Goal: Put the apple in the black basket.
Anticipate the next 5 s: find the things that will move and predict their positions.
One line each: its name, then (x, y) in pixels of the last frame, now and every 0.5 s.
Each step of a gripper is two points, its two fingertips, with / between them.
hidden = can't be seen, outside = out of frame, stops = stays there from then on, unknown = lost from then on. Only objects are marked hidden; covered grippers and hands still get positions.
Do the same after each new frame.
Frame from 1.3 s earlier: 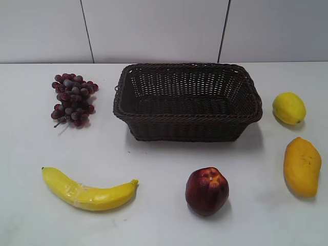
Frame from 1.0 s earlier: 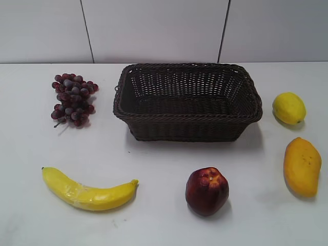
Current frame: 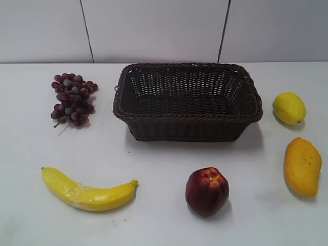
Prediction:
dark red apple: (207, 191) (207, 191) (207, 191) (207, 191) (205, 193) (208, 198) (203, 92) (190, 72) (188, 98) (186, 98) (186, 96)
robot's right gripper: outside outside (252, 156)/(288, 149) (192, 182)/(226, 174) (192, 190)/(225, 183) (196, 195)/(227, 188) (193, 91)/(228, 81) (180, 72)/(207, 64) (180, 104)/(202, 94) (174, 89)/(200, 79) (158, 38)/(189, 33)

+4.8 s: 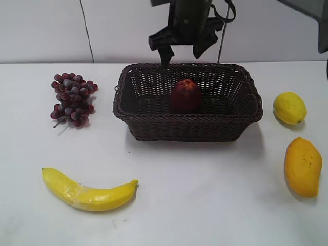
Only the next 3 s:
robot's right gripper: (167, 65)/(195, 56) (178, 25)/(212, 19) (292, 54)/outside outside outside stops

